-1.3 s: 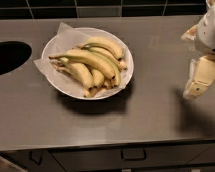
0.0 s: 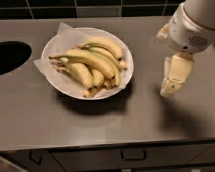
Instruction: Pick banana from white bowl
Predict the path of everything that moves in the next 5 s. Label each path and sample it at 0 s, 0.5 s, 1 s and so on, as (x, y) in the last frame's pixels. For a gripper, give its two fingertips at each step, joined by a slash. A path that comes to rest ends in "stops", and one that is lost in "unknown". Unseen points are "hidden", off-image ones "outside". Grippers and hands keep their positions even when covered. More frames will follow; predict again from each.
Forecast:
robot gripper: (165, 95)/(158, 37) (148, 94)/(146, 40) (124, 92)/(129, 43) (120, 90)/(125, 44) (112, 87)/(118, 46) (106, 86)/(112, 47) (98, 83)/(105, 47) (97, 81)/(104, 49) (97, 81)/(104, 51) (98, 79)/(104, 54) (100, 74)/(104, 59)

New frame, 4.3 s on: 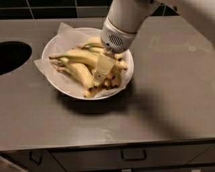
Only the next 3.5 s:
yellow banana: (88, 60) (89, 60) (90, 61) (92, 63) (92, 62) (92, 61) (91, 59) (91, 58)
robot gripper: (97, 81)/(104, 53) (99, 76)/(104, 58) (101, 73)/(105, 60) (102, 71)/(105, 59) (104, 68)/(106, 57) (103, 63)/(106, 53) (100, 56)/(103, 46) (99, 51)/(101, 42)

